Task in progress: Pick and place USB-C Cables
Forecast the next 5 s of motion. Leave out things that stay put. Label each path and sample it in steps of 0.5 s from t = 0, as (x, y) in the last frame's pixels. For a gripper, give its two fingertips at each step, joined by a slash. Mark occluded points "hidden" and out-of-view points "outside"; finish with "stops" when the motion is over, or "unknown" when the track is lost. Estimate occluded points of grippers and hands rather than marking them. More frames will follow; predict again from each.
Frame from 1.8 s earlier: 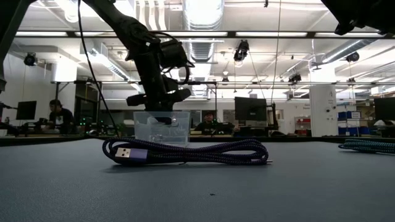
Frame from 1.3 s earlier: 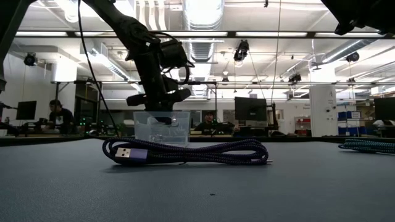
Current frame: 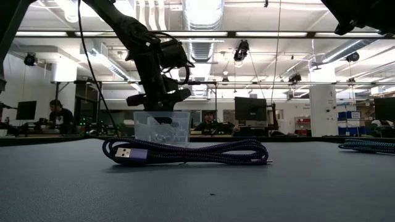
robot's left gripper: (167, 126)/(172, 126) (173, 99)/(177, 98) (186, 63)/(188, 60) (186, 44)/(186, 41) (172, 51)/(171, 48) (157, 35)/(156, 31) (155, 30)/(153, 26) stops
robot's right gripper: outside/(319, 1) (319, 2)/(317, 4) (316, 6)/(314, 9) (304, 23)/(302, 26) (296, 49)/(295, 53) (303, 74)/(303, 77) (341, 102)/(342, 103) (382, 129)/(383, 129) (379, 132)/(382, 132) (378, 152)/(382, 149) (377, 155)/(378, 154)

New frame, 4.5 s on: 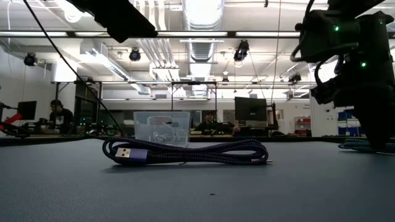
teal braided USB cable: (374, 146) (371, 145) (358, 135) (328, 116) (277, 77) (248, 44) (244, 23) (228, 22) (210, 26) (202, 24) (193, 22)
robot's left gripper: (155, 30)/(153, 26) (155, 31)/(153, 27) (151, 24)/(149, 20) (143, 13)/(140, 9) (148, 10)/(146, 5) (150, 4)/outside (166, 1)/outside (186, 4)/outside (189, 6)/(188, 0) (190, 15)/outside (195, 24)/(196, 12)
robot's right gripper: (378, 152)/(382, 149) (377, 155)/(378, 154) (361, 148)/(362, 148) (310, 112)/(310, 112) (259, 66)/(259, 66) (242, 32)/(242, 32) (243, 6)/(243, 6) (229, 5)/(229, 5) (211, 8)/(211, 8) (197, 8)/(197, 9) outside

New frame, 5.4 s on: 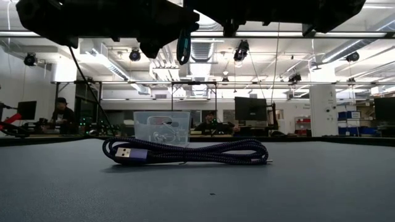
teal braided USB cable: (186, 21) (186, 22) (187, 22) (187, 24) (182, 34) (175, 47) (168, 60) (169, 67) (173, 79) (170, 93) (163, 104)
robot's left gripper: (197, 22)/(198, 15) (197, 19)/(197, 18) (197, 19)/(197, 18) (197, 22)/(197, 20) (197, 32)/(197, 31) (187, 54)/(187, 53) (172, 65)/(173, 64) (166, 72)/(167, 72) (183, 76)/(184, 75) (166, 102)/(167, 102) (164, 109)/(166, 109)
robot's right gripper: (190, 1)/(190, 1) (190, 4)/(190, 5) outside/(195, 6) outside/(221, 4) outside/(243, 5) outside/(248, 5) outside/(259, 5) outside/(263, 4) stops

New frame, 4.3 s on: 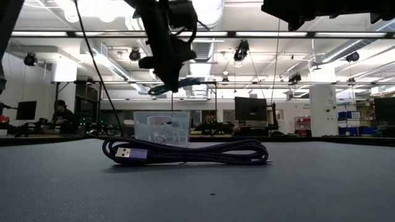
teal braided USB cable: (175, 86) (164, 103) (163, 105) (162, 113) (162, 116) (162, 116) (162, 116) (162, 117) (162, 120) (162, 122) (161, 126)
robot's left gripper: (176, 91)/(176, 91) (164, 109)/(165, 109) (164, 111)/(165, 111) (163, 118)/(165, 118) (162, 119)/(164, 119) (161, 120)/(163, 120) (161, 120)/(163, 120) (161, 120)/(163, 120) (161, 122)/(163, 122) (161, 126)/(163, 126) (163, 128)/(164, 128)

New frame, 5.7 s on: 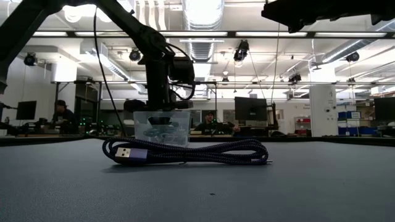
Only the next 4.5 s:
robot's left gripper: (162, 137)/(164, 137) (162, 137)/(164, 137) (162, 137)/(164, 137) (162, 138)/(165, 138) (159, 138)/(168, 137) (163, 116)/(173, 114) (186, 80)/(192, 75) (194, 72)/(196, 65) (181, 102)/(178, 95) (182, 129)/(179, 121)

